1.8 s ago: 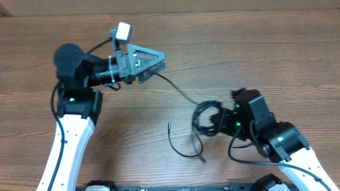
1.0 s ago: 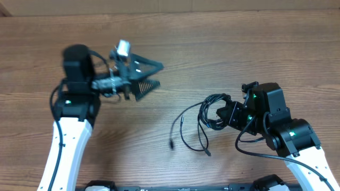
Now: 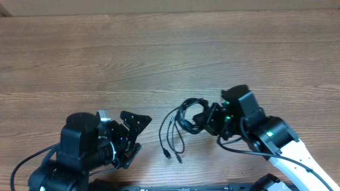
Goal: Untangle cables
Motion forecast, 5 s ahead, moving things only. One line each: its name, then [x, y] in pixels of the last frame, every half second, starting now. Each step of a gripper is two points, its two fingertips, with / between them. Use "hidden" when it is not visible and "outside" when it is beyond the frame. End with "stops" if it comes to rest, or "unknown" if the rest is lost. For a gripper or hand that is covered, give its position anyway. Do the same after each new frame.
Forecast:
tangled black cable bundle: [187, 119] [180, 122] [173, 124] [171, 124] [172, 123] [184, 117] [184, 121] [183, 125] [183, 129] stops
robot's left gripper: [141, 145]/[150, 118] [158, 144]/[161, 111] [167, 122]/[170, 93] [169, 88]/[177, 66] [167, 83]/[176, 64] [144, 131]/[162, 115] [149, 124]/[165, 108] [166, 137]/[180, 111] [173, 132]/[187, 111] [185, 127]/[189, 122] [180, 128]/[186, 122]
robot's right gripper: [196, 120]/[197, 120] [180, 121]/[180, 122] [176, 127]/[176, 127] [173, 134]/[173, 134] [173, 136]/[173, 136] [190, 115]/[190, 115] [198, 119]/[198, 119] [200, 120]/[200, 120] [192, 126]/[192, 126] [192, 126]/[192, 126] [195, 128]/[195, 128]

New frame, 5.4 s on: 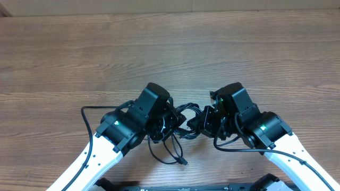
tangled black cable bundle: [183, 128] [182, 128] [170, 121] [165, 117] [166, 119] [167, 121] [167, 120] [167, 112] [169, 113] [172, 115] [173, 114]
robot's left gripper: [176, 127]/[184, 118] [178, 122]/[178, 122] [161, 115]/[162, 114] [161, 111]/[161, 111] [167, 115]/[168, 115] [171, 117]/[171, 117] [171, 115]/[172, 114] [166, 106]/[166, 105] [170, 108]/[170, 107] [175, 109]/[175, 109] [177, 107]/[177, 107]
robot's right gripper: [191, 125]/[191, 125] [190, 126]/[190, 126] [191, 120]/[197, 123] [178, 136]/[186, 129] [170, 132]/[181, 119] [178, 112]/[192, 105] [177, 115]/[190, 110] [180, 124]/[193, 115] [172, 121]/[185, 111] [179, 112]/[192, 106] [176, 114]/[190, 107]

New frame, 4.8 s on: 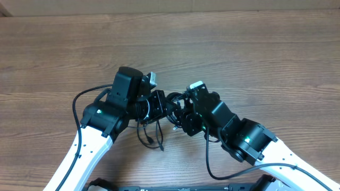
tangled black cable bundle: [172, 114] [175, 113] [176, 112] [175, 109] [175, 110] [175, 111] [175, 110] [174, 109] [175, 107] [178, 104] [177, 102]
robot's left gripper: [176, 107]/[176, 107] [178, 106]/[178, 106] [177, 105]/[177, 105] [175, 102]/[175, 102] [177, 104]/[177, 104] [180, 103]/[180, 103] [177, 101]/[178, 101] [176, 100]/[176, 100] [176, 105]/[177, 105] [179, 101]/[179, 101] [184, 97]/[184, 97]
robot's right gripper: [177, 113]/[189, 107] [183, 116]/[195, 111] [195, 117]/[195, 117] [179, 124]/[179, 124] [184, 113]/[184, 113] [180, 111]/[180, 111] [191, 112]/[191, 112] [177, 119]/[177, 119] [177, 110]/[177, 110] [181, 104]/[181, 104] [181, 105]/[181, 105]

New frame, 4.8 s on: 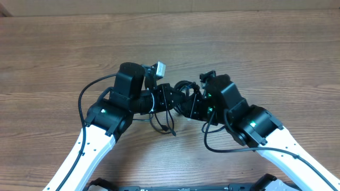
tangled black cable bundle: [180, 102] [174, 101] [169, 100] [167, 99] [166, 99] [166, 98] [166, 100] [165, 103] stops
robot's left gripper: [184, 96]/[185, 96] [179, 98]/[180, 97] [165, 89]/[165, 89] [165, 89]/[165, 89] [162, 89]/[162, 89] [162, 90]/[162, 90] [162, 91]/[162, 91] [161, 96]/[161, 95] [160, 95]/[160, 95] stops
robot's right gripper: [181, 104]/[181, 104] [179, 101]/[180, 101] [210, 112]/[223, 113] [195, 103]/[206, 112] [175, 98]/[185, 107] [184, 98]/[194, 109] [205, 109]/[221, 127] [193, 122]/[212, 140] [186, 125]/[205, 141] [182, 122]/[202, 138] [180, 121]/[199, 138]

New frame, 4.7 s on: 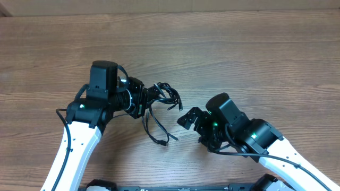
tangled black cable bundle: [164, 102] [163, 106] [162, 109] [161, 111] [160, 110] [161, 109] [162, 107] [164, 104] [169, 110] [169, 108] [165, 104]
robot's left gripper: [159, 94]/[159, 94] [158, 96]/[158, 96] [157, 103]/[157, 103] [157, 103]/[157, 102] [155, 102]/[155, 102] [156, 102]/[156, 102] [158, 102]/[158, 102] [161, 105]/[161, 105] [166, 106]/[166, 106] [162, 100]/[162, 100] [159, 97]/[159, 97]
robot's right gripper: [180, 122]/[200, 139] [180, 122]/[199, 139] [179, 125]/[199, 141] [176, 124]/[196, 139] [172, 113]/[189, 130] [170, 115]/[186, 131] [166, 111]/[182, 127] [172, 99]/[186, 119] [199, 112]/[200, 112] [206, 117]/[215, 124] [195, 112]/[203, 125]

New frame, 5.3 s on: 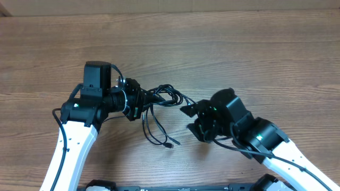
tangled black cable bundle: [165, 102] [165, 103] [166, 103] [168, 107] [171, 111] [173, 109] [181, 114] [191, 125] [182, 118] [178, 118] [174, 118]
robot's left gripper: [159, 97]/[159, 96] [159, 97]/[159, 97] [162, 98]/[162, 98] [164, 97]/[165, 97] [164, 105]/[164, 105] [166, 103]/[166, 103] [174, 108]/[175, 108] [188, 120]/[188, 120] [180, 113]/[180, 113] [176, 110]/[176, 110] [169, 112]/[170, 112]
robot's right gripper: [183, 110]/[189, 124] [177, 102]/[181, 118] [173, 106]/[176, 114] [201, 121]/[202, 123] [209, 114]/[222, 125] [220, 110]/[237, 121] [213, 119]/[227, 127] [214, 124]/[229, 133] [212, 120]/[224, 132] [197, 118]/[205, 126] [195, 121]/[201, 127]

